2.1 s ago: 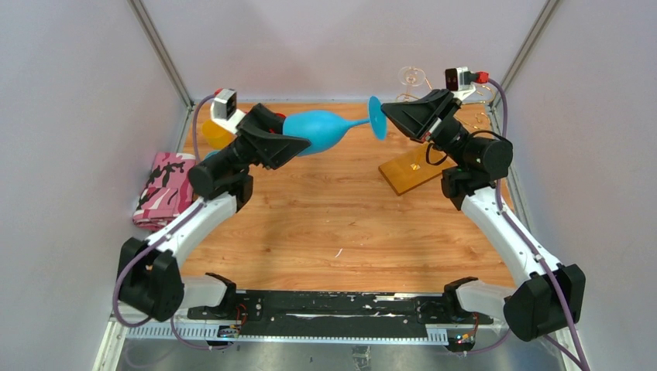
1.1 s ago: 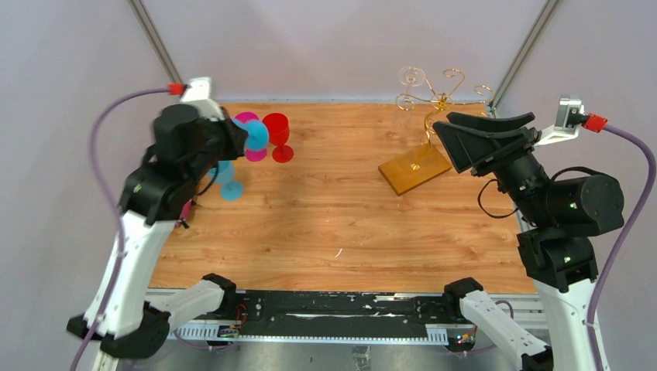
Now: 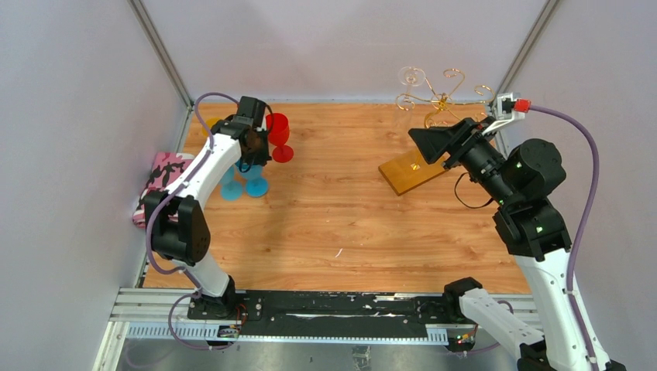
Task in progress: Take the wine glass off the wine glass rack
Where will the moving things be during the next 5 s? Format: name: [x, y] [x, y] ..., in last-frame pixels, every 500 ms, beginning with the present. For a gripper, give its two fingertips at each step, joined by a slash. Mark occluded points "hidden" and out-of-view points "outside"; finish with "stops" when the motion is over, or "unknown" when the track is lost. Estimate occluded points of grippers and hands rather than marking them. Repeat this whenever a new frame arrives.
clear wine glass: [408, 102] [408, 102] [408, 102] [408, 102] [408, 102] [408, 102] [408, 102] [407, 101] [407, 100] [415, 96] [412, 83]
robot's left gripper: [262, 163]/[263, 163] [261, 165]/[269, 164] [250, 134]/[265, 133] [267, 104]/[281, 107] [272, 107]/[285, 111] [272, 109]/[285, 112] [273, 114]/[286, 118] [275, 117]/[288, 121] stops
robot's right gripper: [412, 128]/[429, 127] [410, 128]/[427, 127] [407, 126]/[424, 126] [419, 80]/[434, 85] [414, 82]/[425, 89] [413, 76]/[421, 83] [416, 80]/[418, 82] [420, 82]/[420, 82] [413, 79]/[413, 79] [418, 78]/[418, 78] [418, 68]/[418, 68]

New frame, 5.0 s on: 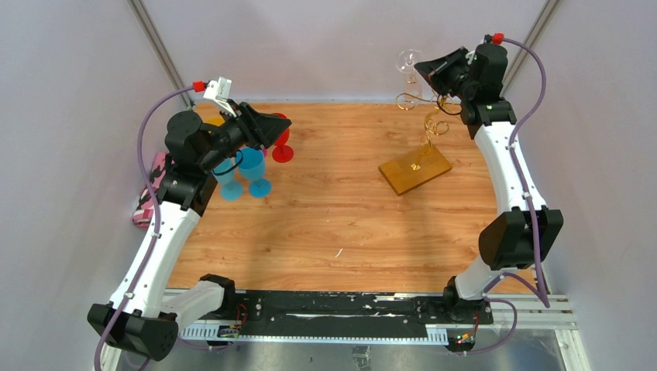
clear wine glass: [412, 82] [410, 87] [408, 93] [403, 92] [388, 68] [394, 60] [394, 73] [371, 83] [348, 92] [329, 98] [318, 101]
robot's left gripper: [280, 117]/[290, 119] [280, 118]/[290, 120] [282, 119]/[291, 121] [282, 119]/[291, 121] [292, 111]/[302, 111] [317, 85]/[312, 84] [322, 79]/[311, 83] [326, 79]/[313, 86] [319, 90]/[311, 94] [292, 104]/[290, 106] [283, 109]/[283, 111]
robot's right gripper: [417, 66]/[417, 66] [424, 74]/[424, 74] [431, 76]/[431, 76] [407, 78]/[407, 78] [396, 57]/[396, 57] [425, 59]/[425, 59] [403, 88]/[403, 88] [389, 94]/[389, 94] [390, 95]/[390, 95] [401, 89]/[401, 89] [401, 94]/[393, 96]

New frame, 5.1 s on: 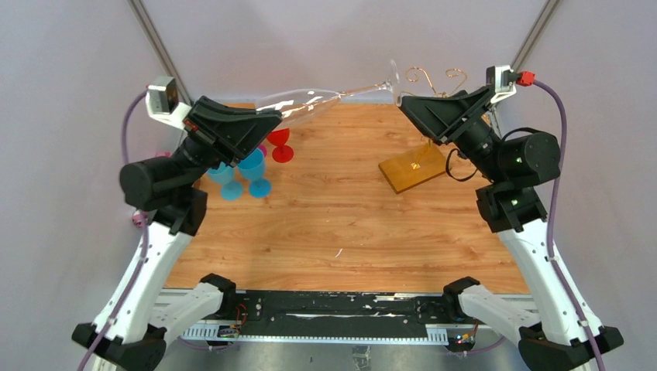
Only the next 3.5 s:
clear wine glass: [316, 101] [273, 83] [281, 143] [285, 163] stops
robot's left gripper: [278, 108]/[278, 110] [265, 89]/[267, 89] [281, 142]/[283, 142] [291, 155]/[294, 156] [287, 152]/[297, 154] [278, 133]/[295, 136] [245, 126]/[265, 129] [235, 125]/[255, 130]
robot's right gripper: [401, 99]/[396, 100] [420, 122]/[438, 121] [418, 131]/[442, 132] [414, 135]/[441, 137] [413, 135]/[441, 137] [405, 138]/[431, 138] [414, 142]/[442, 141] [414, 147]/[441, 145]

